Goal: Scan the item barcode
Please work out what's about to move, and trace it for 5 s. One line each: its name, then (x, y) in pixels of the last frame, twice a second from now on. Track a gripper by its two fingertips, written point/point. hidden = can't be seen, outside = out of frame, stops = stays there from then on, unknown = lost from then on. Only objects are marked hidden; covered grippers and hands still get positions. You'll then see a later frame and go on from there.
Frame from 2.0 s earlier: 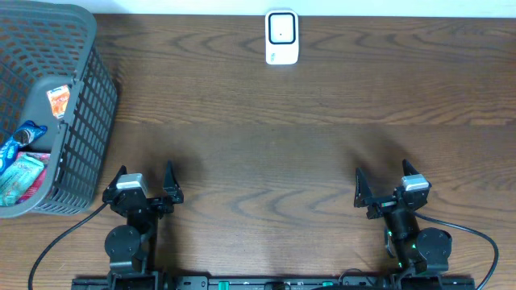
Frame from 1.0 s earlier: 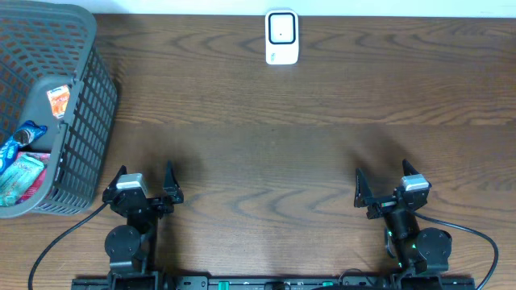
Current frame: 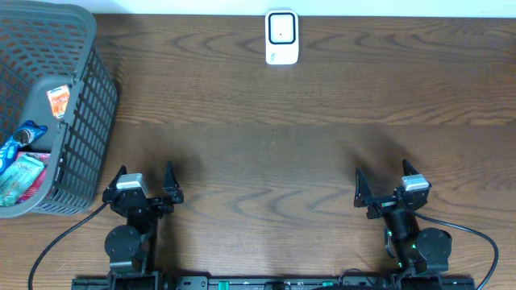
robot's left gripper: (126, 166)/(169, 163) (126, 166)/(169, 163) (154, 161)/(184, 161) (132, 149)/(171, 146) (106, 102)/(155, 92) outside/(26, 34) outside/(21, 83) outside/(34, 124) (7, 173)/(49, 153) (25, 175)/(52, 162) (38, 168)/(39, 168)

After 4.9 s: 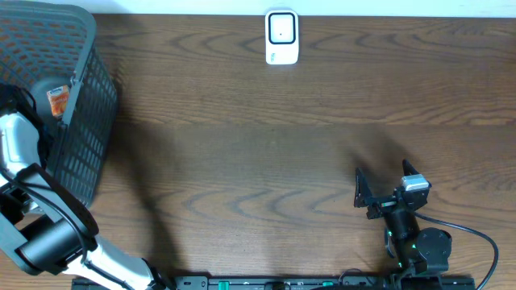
teal wipes packet: hidden (29, 165) (29, 165) (29, 165) (28, 160) (21, 125) (26, 69) (141, 92) (257, 114) (325, 129) (323, 130)
robot's left gripper: (37, 170)/(38, 169) outside outside/(11, 89) (10, 162)/(46, 136) (31, 157)/(33, 156) (4, 110)/(5, 109) (27, 32)/(30, 31) (238, 40)/(240, 41) (298, 93)/(306, 95) (284, 82)/(305, 88) (87, 44)/(116, 35)

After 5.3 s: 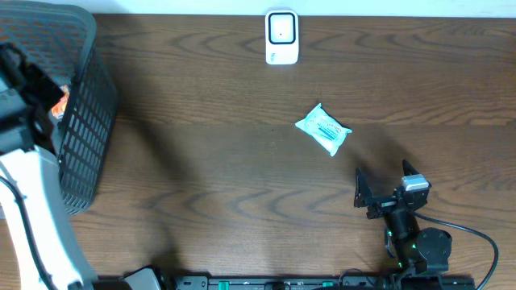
teal wipes packet: (323, 130) (323, 130) (323, 130) (323, 130) (323, 130) (323, 130) (323, 130) (323, 130) (325, 130) (333, 131) (334, 131)
pink and purple pack: hidden (23, 178) (27, 178) (43, 169) (97, 125) (151, 80) (207, 56) (272, 117) (281, 118) (301, 125) (282, 121)
robot's left gripper: (0, 107)/(37, 82) (4, 164)/(31, 136) (34, 177)/(48, 165) (46, 152)/(49, 149) (1, 77)/(4, 74) (56, 30)/(60, 28) (231, 69)/(235, 70) (281, 117)/(285, 118) (290, 128)/(294, 128) (319, 125)/(327, 125) (282, 110)/(291, 112)

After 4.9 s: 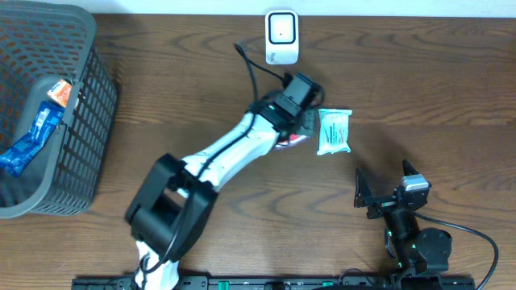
pink and purple pack: (285, 122) (270, 121) (278, 125) stops
blue cookie packet: (31, 139) (31, 139) (31, 139) (31, 139) (31, 139) (31, 139) (32, 138) (35, 134) (26, 121) (14, 106) (48, 83)
robot's left gripper: (294, 114)/(303, 116) (274, 113)/(289, 116) (263, 96)/(285, 100) (48, 48)/(75, 33) (5, 100)/(32, 89) (24, 114)/(50, 111) (39, 116)/(63, 114) (42, 124)/(57, 122) (50, 124)/(52, 123) outside outside

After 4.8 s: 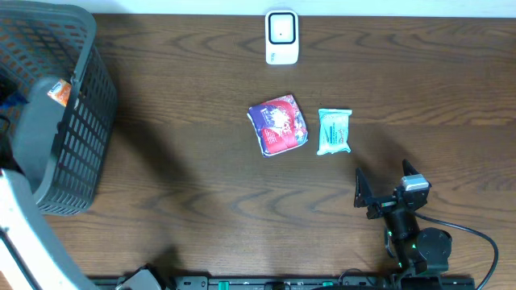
teal wipes packet: (334, 131) (334, 131) (334, 131) (334, 131) (334, 131) (339, 132) (345, 132) stops
pink and purple pack: (278, 125) (278, 125) (278, 125) (283, 125) (290, 125) (299, 124) (307, 122) stops
blue cookie packet: (6, 97) (110, 62) (188, 77) (230, 112) (260, 138) (265, 133) (270, 129) stops
robot's left gripper: outside (99, 25)/(102, 24) (189, 70)/(191, 69) (235, 115)/(237, 114) (264, 121)/(265, 120) (271, 114)/(283, 107) (230, 67)/(259, 57) (56, 39)/(101, 22) outside/(18, 75) (24, 108)/(54, 88) (47, 106)/(69, 91)

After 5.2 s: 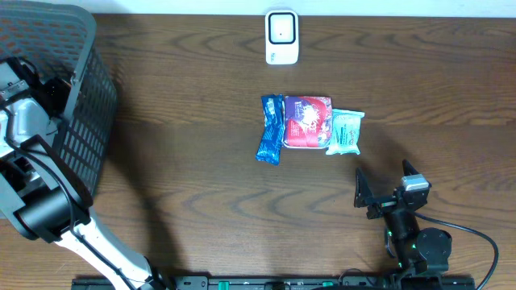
small orange packet: (62, 93) (40, 73) (19, 53) (25, 27) (138, 46) (250, 109) (245, 130) stops
robot's left gripper: (48, 106)/(69, 90) (63, 100)/(65, 99) (42, 83)/(43, 82) outside (195, 47)/(196, 46) (237, 101)/(250, 101) (212, 94)/(241, 91) (171, 115)/(212, 106) (170, 122)/(211, 113) stops
robot's right gripper: (358, 169)/(401, 161) (358, 169)/(401, 161) (358, 169)/(401, 161) (358, 169)/(401, 161) (359, 169)/(401, 161) (358, 169)/(401, 161) (358, 169)/(401, 161) (358, 169)/(401, 161) (347, 174)/(383, 158) (360, 184)/(396, 152) (359, 129)/(401, 122)

